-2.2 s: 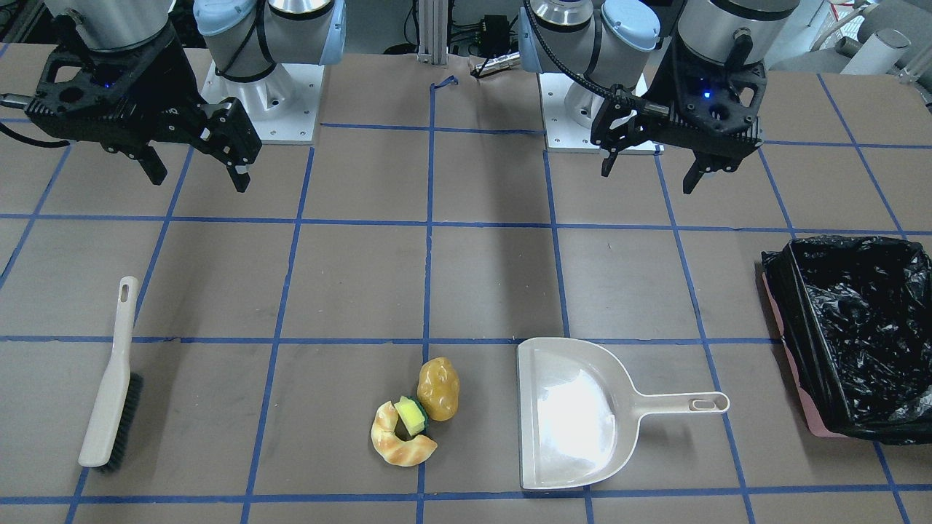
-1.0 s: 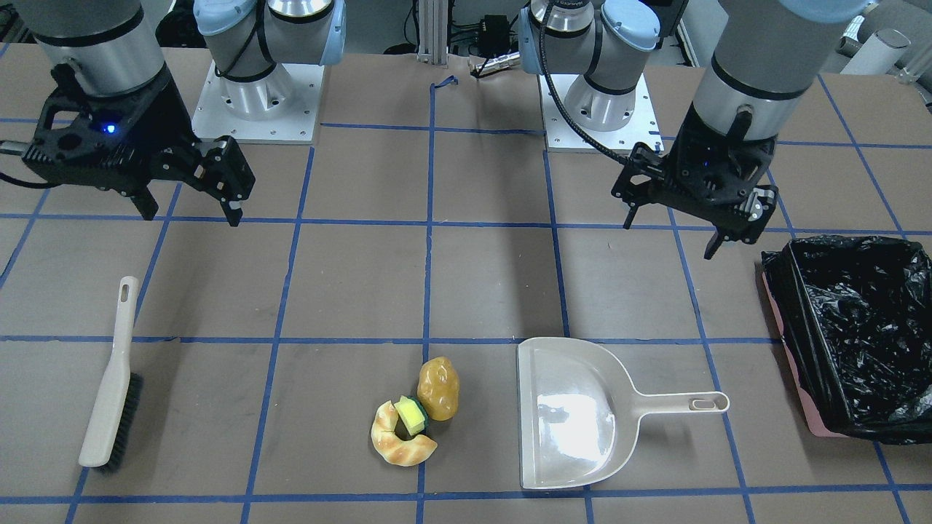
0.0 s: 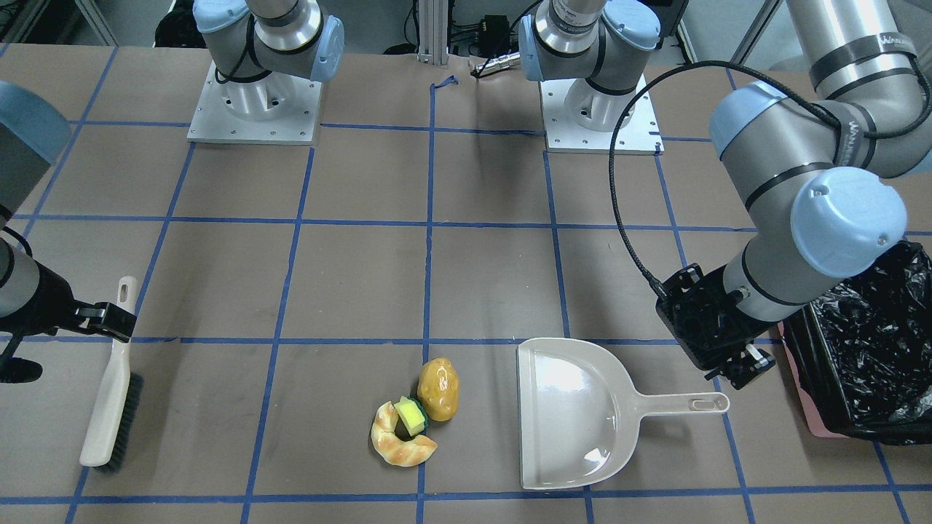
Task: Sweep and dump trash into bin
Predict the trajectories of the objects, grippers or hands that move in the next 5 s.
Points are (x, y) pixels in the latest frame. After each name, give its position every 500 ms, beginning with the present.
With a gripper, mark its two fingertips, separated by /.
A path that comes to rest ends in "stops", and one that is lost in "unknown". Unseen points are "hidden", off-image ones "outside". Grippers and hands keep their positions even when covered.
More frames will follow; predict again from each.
white hand brush: (114, 384) (114, 384) (114, 384) (115, 385) (120, 387) (126, 389) (196, 397) (251, 399) (295, 396) (338, 390) (357, 388)
robot's left gripper: (705, 376)/(665, 320) (687, 424)/(665, 369) (671, 442)/(657, 383) (660, 440)/(648, 381) (650, 437)/(641, 380) (637, 436)/(632, 383) (636, 422)/(634, 400) (635, 414)/(634, 408) stops
robot's right gripper: (125, 334)/(58, 327) (152, 327)/(92, 324) (147, 311)/(93, 310) (140, 303)/(105, 303) (130, 302)/(114, 302) (154, 302)/(135, 301) (232, 311)/(214, 309) (288, 315)/(271, 311) (335, 311)/(319, 307) (365, 306)/(350, 302) (388, 307)/(374, 303)

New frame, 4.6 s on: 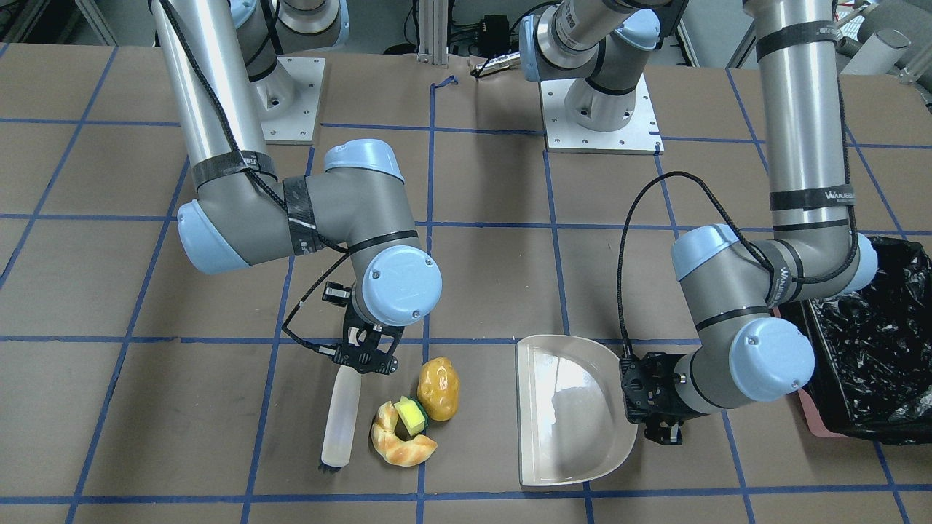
white hand brush: (345, 389) (359, 387) (373, 386) (389, 383) (406, 379) (422, 376) (438, 375) (450, 377) (472, 378) (505, 377) (533, 370)
yellow-brown potato: (438, 389) (438, 389) (438, 389) (445, 388) (454, 388) (464, 388) (477, 389) (490, 392) (512, 394) (541, 397) (567, 401)
curved croissant: (400, 438) (402, 439) (404, 439) (414, 441) (426, 444) (438, 446) (452, 449) (466, 451) (488, 455) (517, 461) (535, 461)
yellow-green sponge: (411, 416) (411, 416) (411, 416) (425, 422) (443, 430) (460, 436) (474, 440) (487, 443) (509, 450) (540, 461) (556, 466)
robot's right gripper: (369, 306)/(354, 302) (391, 307)/(376, 303) (399, 305)/(385, 301) (408, 304)/(393, 300) (425, 301)/(410, 297) (444, 296)/(430, 292) (457, 295)/(443, 292) (468, 300)/(453, 297) (488, 304)/(473, 301) (519, 302)/(505, 299) (552, 294)/(538, 291)

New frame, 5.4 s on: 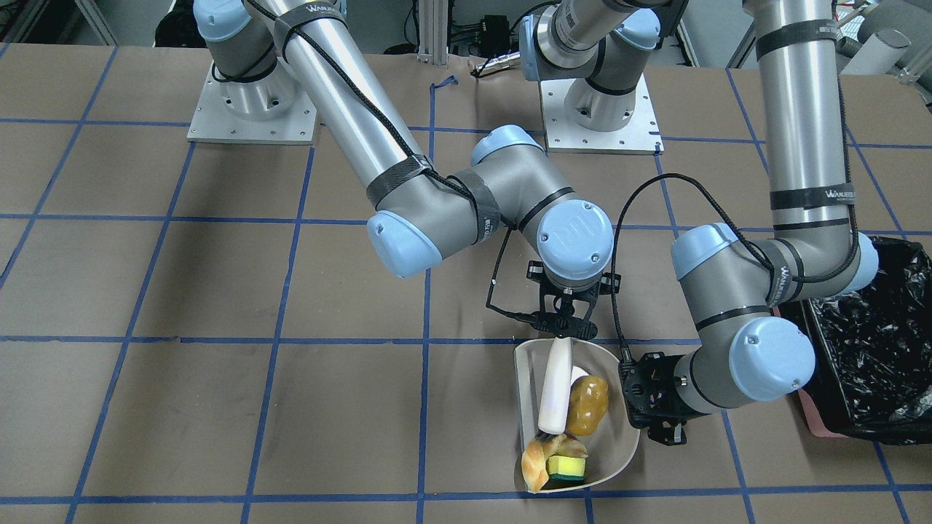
white hand brush: (556, 364) (572, 357) (554, 351) (464, 343) (356, 335) (251, 326) (154, 314) (131, 336) (117, 363) (106, 385) (118, 377)
white dustpan: (596, 413) (596, 413) (596, 413) (598, 416) (601, 420) (609, 418) (629, 405) (715, 349) (809, 289) (895, 234) (926, 223)
yellow-brown potato: (587, 405) (600, 405) (599, 406) (602, 408) (606, 410) (615, 407) (637, 392) (727, 337) (824, 279) (913, 226) (931, 214)
curved croissant: (549, 460) (550, 456) (550, 454) (555, 458) (561, 462) (571, 463) (592, 451) (685, 394) (787, 332) (880, 277) (906, 265)
yellow-green sponge: (566, 469) (568, 465) (568, 464) (573, 468) (580, 473) (592, 473) (615, 461) (711, 403) (816, 339) (911, 281) (931, 266)
robot's left gripper: (633, 411)/(632, 405) (633, 411)/(632, 405) (633, 411)/(632, 406) (632, 411)/(631, 406) (629, 412)/(628, 407) (639, 414)/(637, 408) (659, 398)/(658, 392) (769, 354)/(767, 348) (870, 300)/(867, 294) outside outside
robot's right gripper: (578, 286)/(563, 283) (593, 279)/(578, 277) (579, 275)/(564, 273) (525, 262)/(509, 260) (415, 248)/(399, 246) (281, 233)/(264, 231) (188, 229)/(171, 227) (142, 234)/(125, 233) (113, 288)/(95, 286) (132, 301)/(115, 301) (142, 296)/(125, 297)

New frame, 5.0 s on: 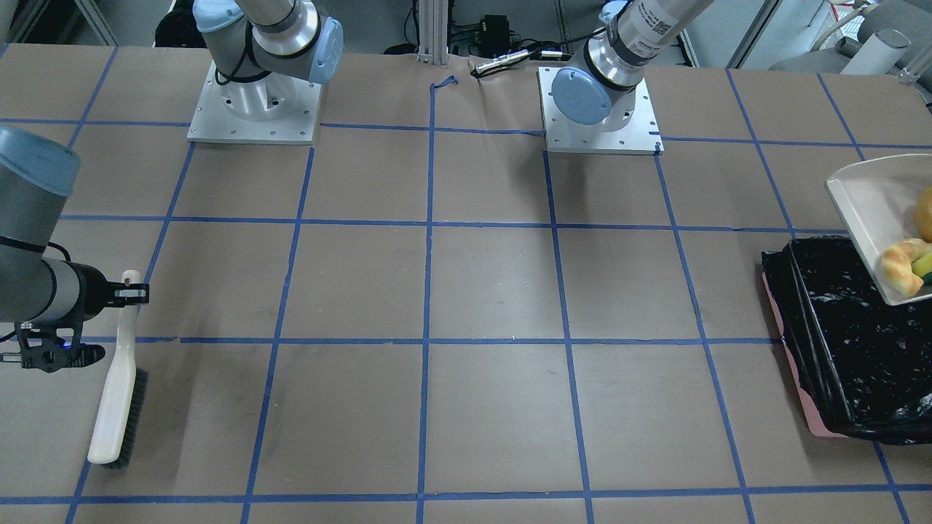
white dustpan: (926, 223) (930, 231) (931, 244) (931, 251) (931, 244) (931, 237) (931, 229) (931, 225) (931, 227) (901, 249) (823, 276)
yellow-brown potato: (931, 214) (931, 222) (913, 240) (855, 274) (817, 289) (815, 285) (813, 280) (811, 278) (811, 278) hidden hidden
curved croissant: (906, 265) (909, 275) (910, 289) (911, 298) (913, 292) (913, 284) (913, 276) (840, 312) (826, 324) stops
yellow-green sponge: (931, 266) (931, 276) (931, 291) (931, 300) (931, 294) (931, 286) (931, 279) (850, 318) hidden hidden hidden
robot's left gripper: outside outside outside outside outside outside outside outside outside outside (884, 281)/(882, 275)
robot's right gripper: (142, 296)/(125, 297) (136, 292)/(119, 292) (129, 296)/(112, 296) (127, 296)/(111, 296) (128, 295)/(112, 295) (130, 295)/(114, 295) (132, 297)/(115, 297) (137, 298)/(108, 297) (136, 300)/(95, 300) (98, 281)/(28, 279) (79, 215)/outside

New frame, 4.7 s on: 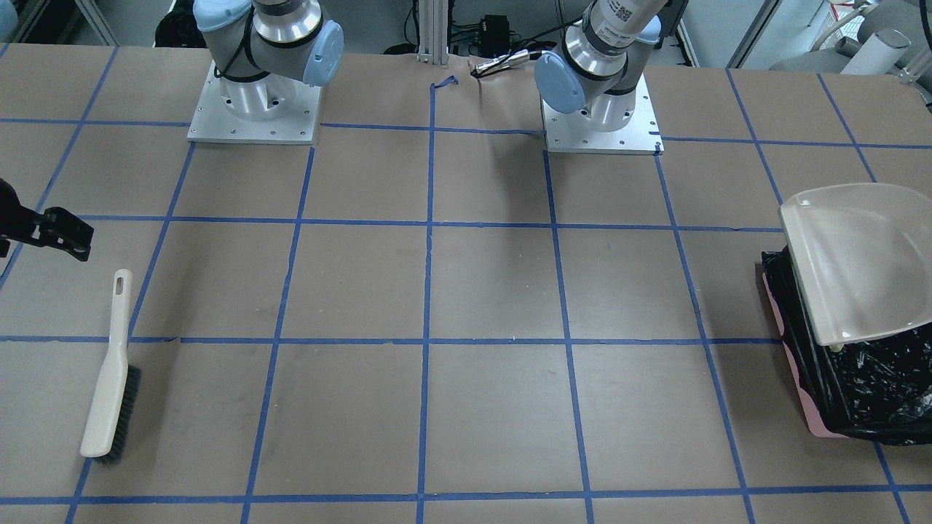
white dustpan: (881, 262) (779, 287) (728, 320) (683, 355) (638, 389) (623, 403) (613, 413) (605, 419) (599, 419) stops
robot's left gripper: outside (831, 297)/(830, 291) (719, 323)/(719, 317) (691, 355)/(690, 349) (670, 392)/(669, 386) (648, 413)/(647, 408) (641, 418)/(640, 413) (638, 419)/(637, 413) (635, 426)/(632, 402) (638, 427)/(628, 367) (658, 369)/(634, 307)
robot's right gripper: (83, 254)/(8, 250) (109, 199)/(29, 194) (189, 182)/(110, 173) (214, 170)/(136, 162) (240, 169)/(167, 165) (243, 167)/(170, 163) (241, 166)/(168, 163) (238, 163)/(163, 159) (228, 165)/(151, 160) stops

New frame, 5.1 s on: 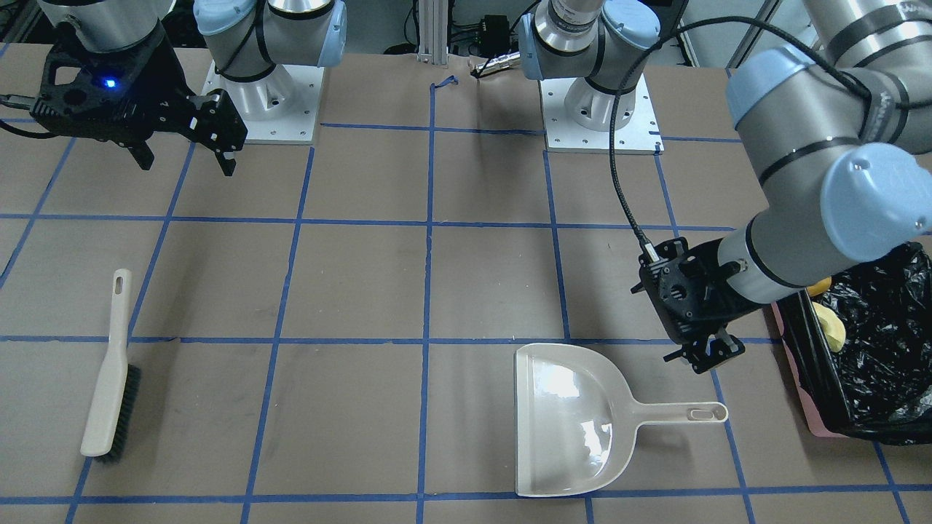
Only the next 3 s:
robot's left gripper: (662, 355)/(633, 292) (664, 283)/(614, 229) (696, 206)/(624, 172) (701, 212)/(625, 195) (686, 257)/(613, 246) (661, 255)/(589, 242) (664, 243)/(590, 230)

